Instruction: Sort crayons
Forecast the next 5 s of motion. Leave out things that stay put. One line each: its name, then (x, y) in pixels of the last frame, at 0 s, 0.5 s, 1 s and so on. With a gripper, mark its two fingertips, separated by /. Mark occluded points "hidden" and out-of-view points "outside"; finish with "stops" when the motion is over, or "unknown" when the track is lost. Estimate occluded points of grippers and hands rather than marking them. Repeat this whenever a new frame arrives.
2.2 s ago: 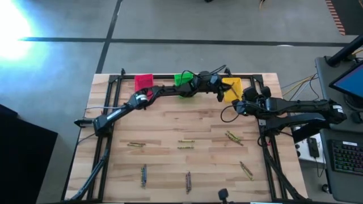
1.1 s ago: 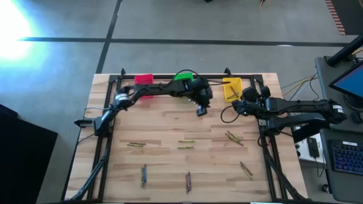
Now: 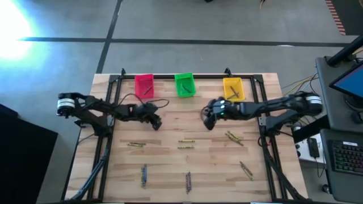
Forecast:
yellow-green crayon: (186, 141) (186, 141) (186, 141) (186, 141) hidden hidden hidden (181, 91) stops
robot's left gripper: (159, 119)/(160, 121) (168, 133)/(168, 135) (168, 138)/(167, 140) (166, 138)/(166, 140) (169, 132)/(170, 134) (177, 134)/(177, 136) (177, 141)/(177, 144) (183, 144)/(183, 147) (192, 140)/(191, 143) (209, 134)/(208, 137) (221, 116)/(221, 120)
robot's right gripper: (203, 113)/(204, 111) (189, 138)/(189, 135) (185, 142)/(185, 140) (185, 137)/(185, 136) (183, 88)/(183, 88) (185, 81)/(188, 79) (188, 100)/(191, 95) (199, 121)/(201, 116) (206, 121)/(209, 115) (210, 121)/(213, 116) (210, 122)/(213, 116)

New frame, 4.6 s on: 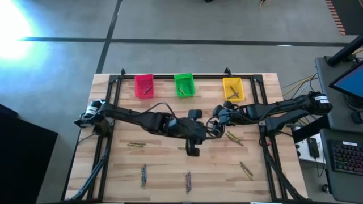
olive green crayon: (135, 146) (135, 146) (135, 146) (135, 146) (135, 146) (135, 146) (135, 146) (135, 146) (135, 146) (135, 150) (136, 161)
robot's left gripper: (213, 132)/(213, 135) (220, 111)/(221, 115) (215, 89)/(215, 93) (217, 98)/(217, 102) (201, 123)/(201, 127) (177, 132)/(178, 134) (148, 142)/(148, 144) (144, 143)/(144, 145) (142, 142)/(142, 144) (148, 136)/(148, 136) (155, 112)/(155, 112)
robot's right gripper: (210, 121)/(213, 116) (210, 121)/(212, 116) (210, 121)/(212, 115) (210, 121)/(213, 115) (210, 121)/(213, 115) (211, 121)/(214, 116) (211, 122)/(214, 117) (207, 121)/(210, 116) (207, 121)/(210, 116) (208, 118)/(211, 113) (205, 109)/(209, 104)

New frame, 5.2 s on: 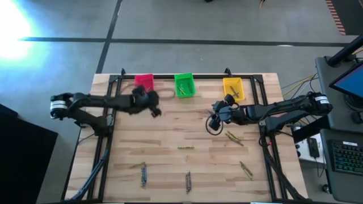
olive green crayon: (136, 165) (137, 166) (137, 166) (137, 166) (139, 167) hidden (163, 115) (172, 118) (175, 118) (177, 120) (180, 121)
blue crayon: (145, 173) (145, 173) (145, 173) (145, 173) (149, 173) (158, 174) (166, 175) (172, 175) (177, 176) (181, 177) (183, 177)
robot's left gripper: (155, 97)/(155, 97) (146, 85)/(149, 87) (150, 114)/(152, 118) (138, 160)/(138, 165) (138, 165)/(139, 170) (141, 153)/(141, 154) (156, 121)/(156, 122) (177, 122)/(177, 122) (173, 118)/(173, 118) (175, 121)/(175, 121) (181, 124)/(181, 124)
robot's right gripper: (208, 111)/(212, 105) (213, 104)/(217, 99) (213, 105)/(217, 101) (211, 108)/(216, 104) (210, 108)/(215, 103) (210, 107)/(214, 103) (190, 115)/(193, 111) (174, 126)/(175, 121) (176, 125)/(177, 120) stops

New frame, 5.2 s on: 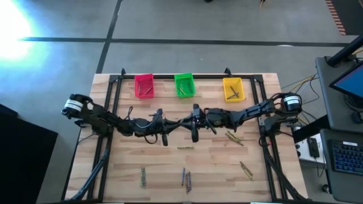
olive green crayon: (181, 121) (189, 114) (195, 108) hidden (187, 87) stops
robot's left gripper: (180, 124)/(180, 124) (180, 124)/(181, 125) (175, 115)/(177, 120) (174, 118)/(177, 123) (177, 127)/(178, 132) (188, 136)/(189, 142) (194, 139)/(194, 144) (193, 139)/(193, 144) (186, 137)/(186, 143) (180, 128)/(180, 134) (175, 124)/(176, 129)
robot's right gripper: (179, 122)/(179, 121) (180, 119)/(180, 119) (187, 84)/(188, 84) (182, 84)/(186, 81) (208, 116)/(210, 111) (229, 132)/(231, 129) (233, 133)/(234, 131) (231, 134)/(232, 132) (230, 133)/(230, 133) (221, 104)/(221, 104) (231, 83)/(232, 83)

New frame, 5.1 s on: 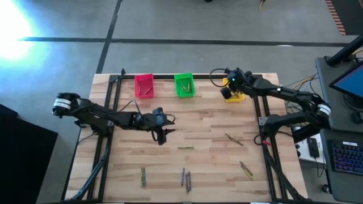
robot's right gripper: (231, 83)/(231, 83) (230, 84)/(230, 84) (230, 87)/(231, 86) (232, 89)/(233, 88) (233, 89)/(233, 88) (230, 92)/(235, 88) (232, 90)/(233, 89) (229, 93)/(234, 89) (234, 93)/(234, 92) (229, 97)/(232, 94) (233, 98)/(233, 98)

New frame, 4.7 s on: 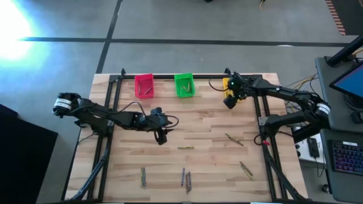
robot's left gripper: (173, 124)/(174, 129) (173, 124)/(174, 129) (172, 124)/(173, 129) (173, 120)/(175, 125) (173, 113)/(176, 118) (173, 111)/(175, 116) (173, 112)/(176, 117) (174, 115)/(176, 120) (175, 120)/(177, 125) (175, 122)/(176, 128) (176, 127)/(177, 133)
robot's right gripper: (230, 98)/(235, 93) (232, 97)/(232, 97) (227, 106)/(232, 101) (231, 107)/(232, 106) (225, 110)/(230, 103) (227, 104)/(227, 103) (224, 108)/(227, 103) (227, 104)/(229, 101) (225, 106)/(226, 105) (220, 112)/(222, 110) (221, 118)/(225, 111)

